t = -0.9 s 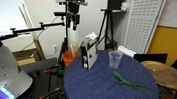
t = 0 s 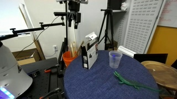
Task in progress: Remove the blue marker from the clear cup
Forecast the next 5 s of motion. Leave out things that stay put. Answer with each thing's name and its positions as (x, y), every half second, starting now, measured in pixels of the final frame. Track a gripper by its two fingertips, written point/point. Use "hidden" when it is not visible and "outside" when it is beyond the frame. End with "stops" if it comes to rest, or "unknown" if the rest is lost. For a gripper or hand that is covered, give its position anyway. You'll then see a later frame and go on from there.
gripper: (76, 29)/(70, 27) (80, 15)/(74, 17) (89, 7)/(84, 9) (102, 18)/(96, 18) (118, 27)/(108, 26) (129, 38)/(117, 35) (129, 45)/(117, 42) (124, 49)/(113, 45) (120, 53)/(111, 49) (117, 54)/(112, 51) (116, 56)/(111, 52)

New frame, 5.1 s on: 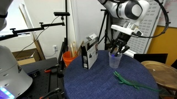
blue marker: (114, 60) (115, 58) (115, 57) (115, 53) (114, 45) (110, 42) (104, 47) (99, 52) (96, 60) (94, 69) (93, 77)
gripper: (116, 56)/(111, 53) (114, 57)/(112, 55) (115, 55)/(114, 54) (117, 50)/(116, 49) (115, 41)/(114, 40) (111, 34)/(110, 33) (102, 37)/(102, 36) (99, 48)/(98, 47) (97, 58)/(97, 57) (99, 63)/(97, 58) (105, 55)/(100, 46)

